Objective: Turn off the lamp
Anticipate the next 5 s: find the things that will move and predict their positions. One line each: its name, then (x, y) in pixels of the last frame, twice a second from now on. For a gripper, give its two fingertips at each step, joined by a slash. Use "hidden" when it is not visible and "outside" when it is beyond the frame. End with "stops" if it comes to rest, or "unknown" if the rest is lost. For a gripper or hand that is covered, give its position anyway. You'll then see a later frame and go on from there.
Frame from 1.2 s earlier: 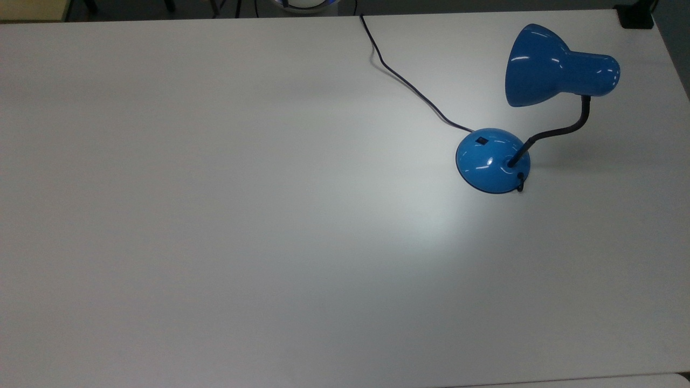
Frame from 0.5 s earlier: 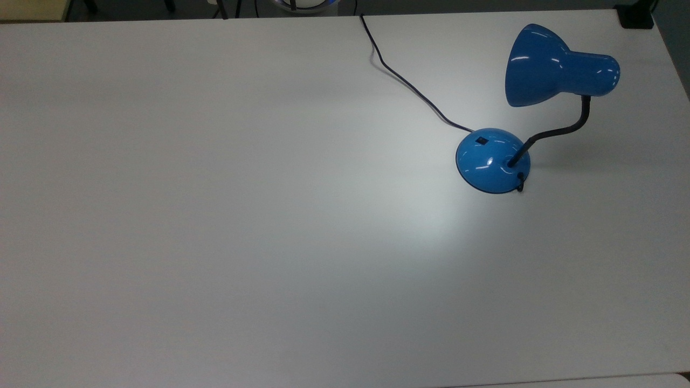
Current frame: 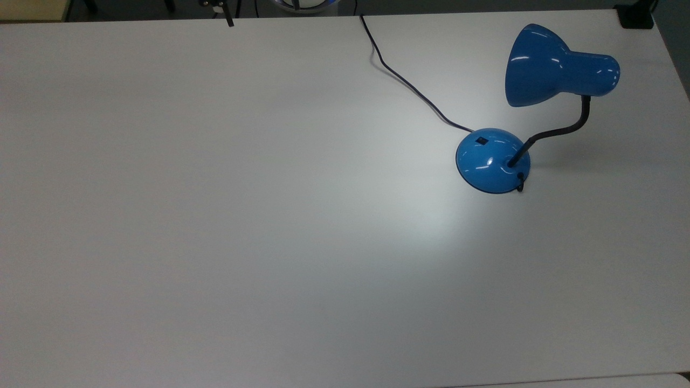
gripper: (238, 22)/(296, 8) (308, 46)/(343, 29) (413, 96)/(413, 96) (455, 117)/(455, 117) (481, 128)/(481, 128) (483, 139)/(484, 139) (483, 139)/(484, 139) (483, 139)/(484, 139) (482, 139)/(482, 139) (461, 136)/(461, 136) (416, 98)/(416, 98)

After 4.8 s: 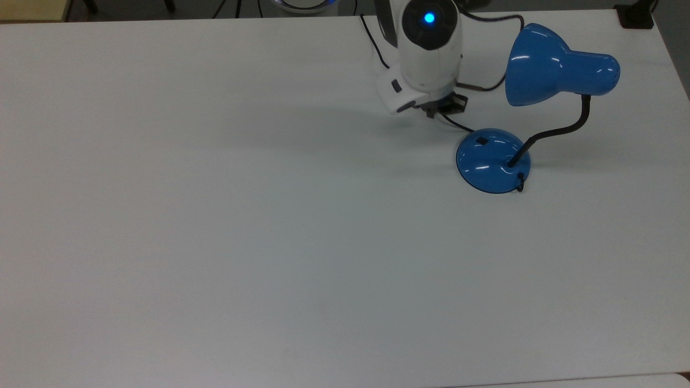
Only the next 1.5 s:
gripper: (435, 116)/(435, 116) (358, 65)/(359, 65) (266, 29)/(301, 28) (210, 17)/(269, 14)

